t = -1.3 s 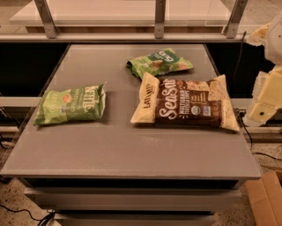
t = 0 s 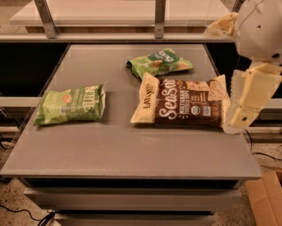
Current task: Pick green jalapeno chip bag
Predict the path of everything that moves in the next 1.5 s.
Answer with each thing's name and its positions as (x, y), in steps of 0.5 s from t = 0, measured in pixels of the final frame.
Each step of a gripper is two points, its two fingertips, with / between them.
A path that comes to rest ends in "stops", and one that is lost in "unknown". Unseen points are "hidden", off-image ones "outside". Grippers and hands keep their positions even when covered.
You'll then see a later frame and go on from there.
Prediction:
robot gripper: (204, 34)/(229, 132) (173, 38)/(210, 148) (163, 39)/(204, 153) (163, 39)/(203, 153)

